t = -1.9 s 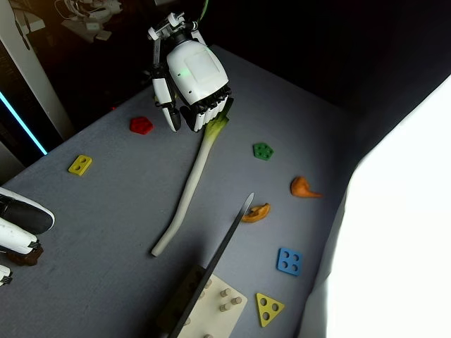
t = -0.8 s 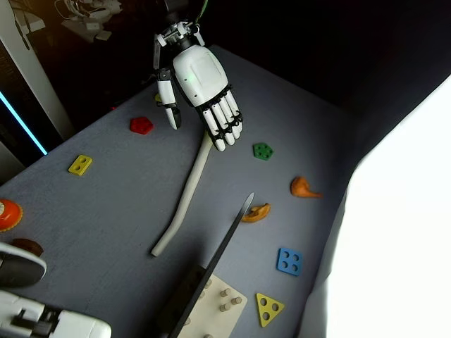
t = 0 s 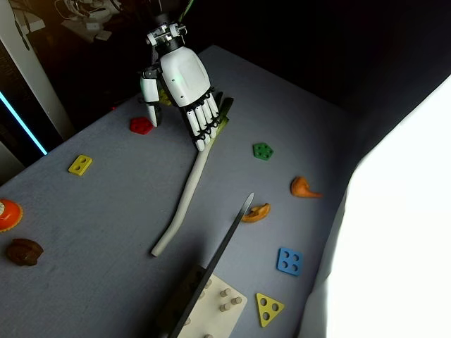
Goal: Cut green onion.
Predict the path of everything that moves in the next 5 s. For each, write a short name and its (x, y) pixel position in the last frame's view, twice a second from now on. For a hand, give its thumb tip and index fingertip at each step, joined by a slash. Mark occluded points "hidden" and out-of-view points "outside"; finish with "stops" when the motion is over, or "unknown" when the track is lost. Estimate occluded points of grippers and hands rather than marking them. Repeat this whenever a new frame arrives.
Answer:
right robot hand: (156, 126)/(202, 150) (165, 130)/(215, 154) (167, 132)/(216, 155) (163, 126)/(210, 144) (163, 125)/(210, 141) (162, 128)/(206, 144) (167, 127)/(207, 142) (167, 127)/(210, 141) (166, 127)/(210, 142) stops

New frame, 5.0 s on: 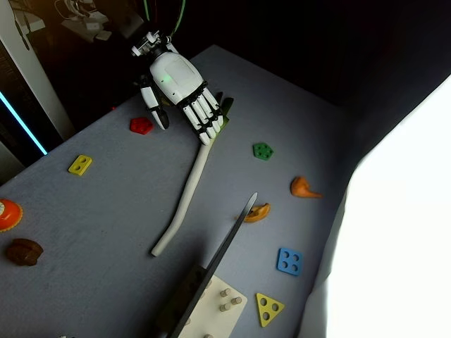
large kitchen knife: (195, 299) (193, 300) (190, 300) (188, 298) (183, 293) (172, 283) (154, 261) (145, 241) (149, 222) (154, 211) (157, 207)
left robot hand: outside outside outside outside outside (99, 337)/(141, 337) (87, 313)/(132, 333) (70, 287)/(113, 323) (87, 250)/(124, 287) (108, 229)/(140, 264) (113, 225)/(144, 258)

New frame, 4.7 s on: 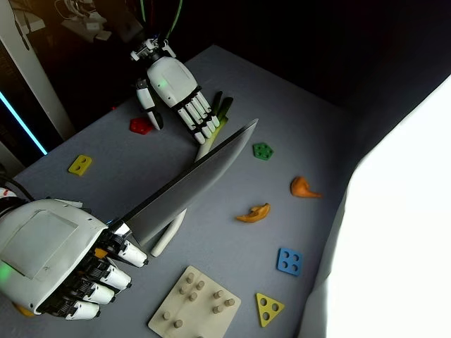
large kitchen knife: (156, 210) (158, 206) (159, 201) (160, 197) (157, 200) (155, 203) (154, 203) (157, 200) (152, 221) (147, 254) (150, 284)
left robot hand: (111, 228)/(142, 262) (115, 223)/(145, 255) (120, 217)/(147, 249) (125, 212)/(149, 242) (121, 214)/(146, 245) (117, 216)/(142, 248) (115, 217)/(141, 248) (118, 215)/(145, 247) (97, 244)/(136, 284) (89, 292)/(132, 324) (76, 337)/(119, 337)

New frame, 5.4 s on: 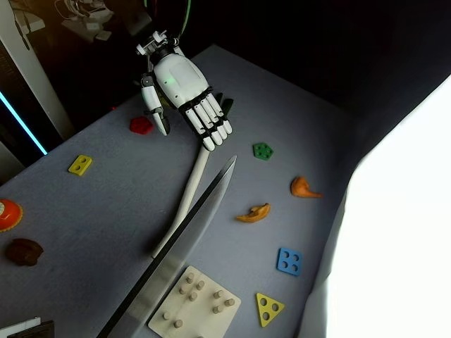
large kitchen knife: (156, 285) (173, 286) (183, 292) (185, 292) (179, 292) (176, 293) (174, 295) (173, 296) (176, 298) (179, 299) (180, 300)
left robot hand: (82, 337)/(126, 337) (100, 337)/(142, 337) outside outside outside outside outside outside outside outside outside
right robot hand: (166, 134)/(212, 150) (167, 135)/(215, 154) (174, 132)/(222, 152) (176, 133)/(224, 154) stops

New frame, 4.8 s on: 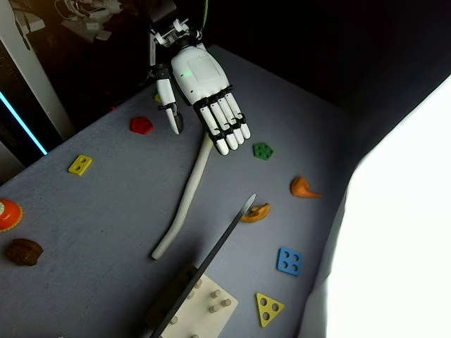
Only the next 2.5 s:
left robot hand: outside outside outside (31, 210)/(89, 239) (39, 206)/(99, 243) (44, 204)/(106, 246)
right robot hand: (178, 134)/(225, 154) (179, 135)/(227, 155) (176, 135)/(225, 156) (171, 135)/(219, 157) stops

